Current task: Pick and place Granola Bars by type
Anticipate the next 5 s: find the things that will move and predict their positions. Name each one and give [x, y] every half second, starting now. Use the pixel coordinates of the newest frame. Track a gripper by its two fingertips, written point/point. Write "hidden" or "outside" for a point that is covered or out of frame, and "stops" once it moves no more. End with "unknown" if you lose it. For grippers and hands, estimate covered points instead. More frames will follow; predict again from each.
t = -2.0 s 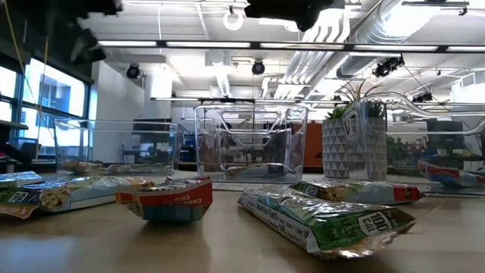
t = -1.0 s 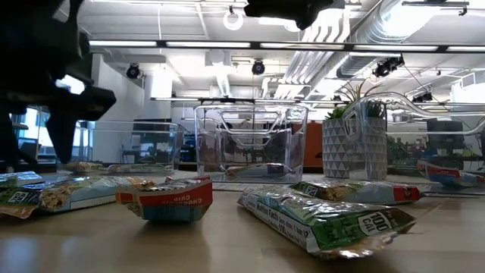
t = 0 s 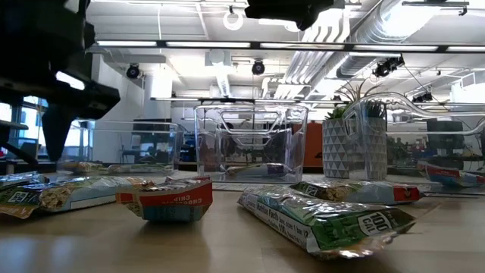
blue granola bar: [18, 181] [17, 181] [82, 150] [164, 111] [246, 73] [237, 144] [234, 161] [231, 170] stops
green and orange granola bar: [64, 196] [64, 196] [68, 196] [73, 197] [77, 197] stops
clear plastic bin: [251, 144] [251, 144] [251, 144] [251, 144] [251, 144] [251, 144] [243, 144] [239, 145] stops
robot's left gripper: [49, 161]/outside [44, 198]/outside [57, 179]/[26, 180] [179, 80]/[171, 85] [244, 81]/[244, 81] [243, 144]/[244, 145] [240, 155]/[241, 157] [243, 121]/[245, 119] [171, 45]/[174, 32] [37, 46]/[38, 36] outside
robot's right gripper: [246, 0]/[246, 10] [246, 2]/[246, 11] [246, 1]/[246, 11] [249, 1]/[249, 13] outside outside/[275, 1] outside/[274, 3] outside/[272, 7] [266, 0]/[262, 12] [267, 3]/[263, 14] [269, 16]/[265, 22]

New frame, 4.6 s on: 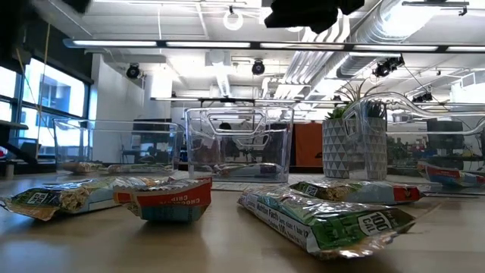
blue granola bar: hidden hidden hidden hidden hidden hidden hidden [133, 78] [223, 82] [235, 114] [236, 149]
robot's left gripper: outside outside outside outside outside outside outside [181, 86]/[180, 82] [243, 52]/[243, 50] [247, 135]/[247, 134] [250, 143]/[250, 143]
robot's right gripper: [270, 9]/[265, 19] [268, 17]/[264, 23] [265, 22]/[261, 29] [265, 23]/[262, 29] [265, 23]/[262, 29] [265, 23]/[262, 29] [265, 23]/[262, 29] [280, 41]/[275, 49] [282, 42]/[277, 50] [281, 40]/[276, 49] [293, 55]/[285, 64]

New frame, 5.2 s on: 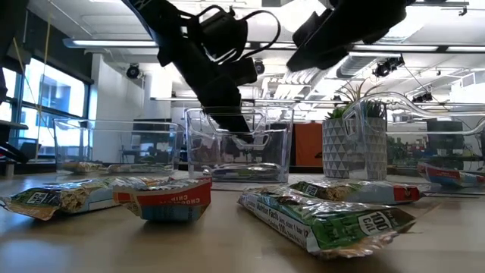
red and blue granola bar: [356, 192] [356, 192] [358, 193] [361, 195] [373, 195] [377, 189] [371, 130] [408, 44] [415, 138] [413, 171] [413, 177]
red and blue granola bar: [450, 175] [450, 175] [450, 175] [450, 175] [450, 175] [450, 175] [450, 175] [450, 175] [450, 175] [462, 178] [464, 179]
robot's left gripper: [251, 143]/[251, 143] [253, 108]/[254, 103] [246, 71]/[247, 62] [241, 70]/[242, 62] [240, 71]/[240, 62] [240, 71]/[240, 62] [239, 71]/[239, 63] [208, 75]/[207, 66] [209, 71]/[208, 63] [207, 71]/[206, 62] [178, 21]/[173, 7]
robot's right gripper: [303, 54]/[289, 66] [320, 154]/[303, 152] [339, 189]/[318, 184] [363, 186]/[332, 183] [412, 196]/[368, 189] [394, 219]/[355, 205] [330, 156]/[321, 153] [385, 62]/[379, 63] [401, 131]/[400, 131] [358, 104]/[354, 105] [309, 15]/[297, 23]

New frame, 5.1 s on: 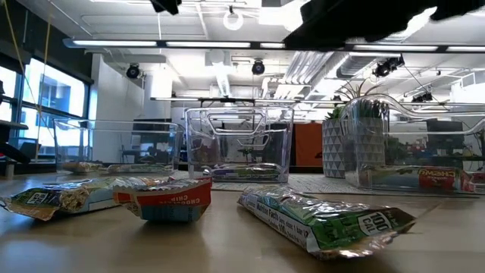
green and orange granola bar: [322, 220] [322, 220] [314, 222] [277, 223] [250, 220] [224, 217] [205, 215] [188, 215] [198, 217] [216, 224] [220, 225]
red chocolate chip granola bar: [164, 199] [164, 199] [164, 199] [164, 199] [160, 199] [156, 198] [153, 198] [147, 197] stops
robot's left gripper: [175, 14]/[170, 1] [158, 8]/outside outside outside outside outside stops
robot's right gripper: [299, 35]/[285, 42] [301, 153]/[266, 145] [311, 228]/[271, 207] [264, 198]/[259, 196] [226, 149]/[226, 149] [225, 93]/[223, 92] [255, 160]/[231, 149] [239, 202]/[216, 188] [267, 217]/[246, 203] [299, 203]/[282, 185] [282, 174]/[247, 162]

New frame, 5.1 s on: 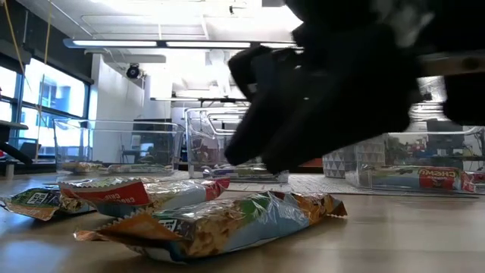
green and orange granola bar: [220, 225] [220, 225] [220, 225] [220, 225] [218, 225] [214, 225] [186, 243] [178, 241] [159, 226] [194, 23] [173, 36]
robot's right gripper: [264, 168]/[234, 158] [274, 175]/[240, 166] [238, 149]/[209, 135] [291, 171]/[239, 161] [282, 179]/[220, 163] [316, 223]/[256, 201] outside/[229, 247] [281, 228]/[227, 213] [268, 203]/[237, 197] [217, 27]/[214, 27] [183, 42]/[189, 44]

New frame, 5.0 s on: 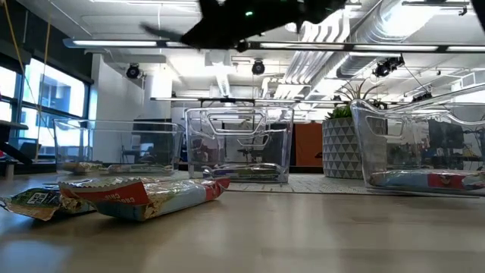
red and blue granola bar: [421, 180] [421, 180] [421, 180] [421, 180] [421, 180] [421, 180] [421, 180] [421, 180] [421, 180] [416, 180] [396, 180]
green and orange granola bar: [173, 36] [147, 109] [144, 129] [141, 126] [138, 124] [148, 159] [149, 164] stops
red and blue granola bar: [470, 180] [470, 180] [470, 180] [470, 180] [470, 180] [470, 180] [470, 180] [470, 180] [470, 180] [468, 181] [460, 182]
robot's right gripper: [183, 42]/[189, 44] [159, 106]/[165, 105] [157, 123]/[163, 121] [147, 112]/[152, 111] [150, 119]/[156, 118] [164, 137]/[170, 133] [160, 85]/[168, 80] outside outside outside outside

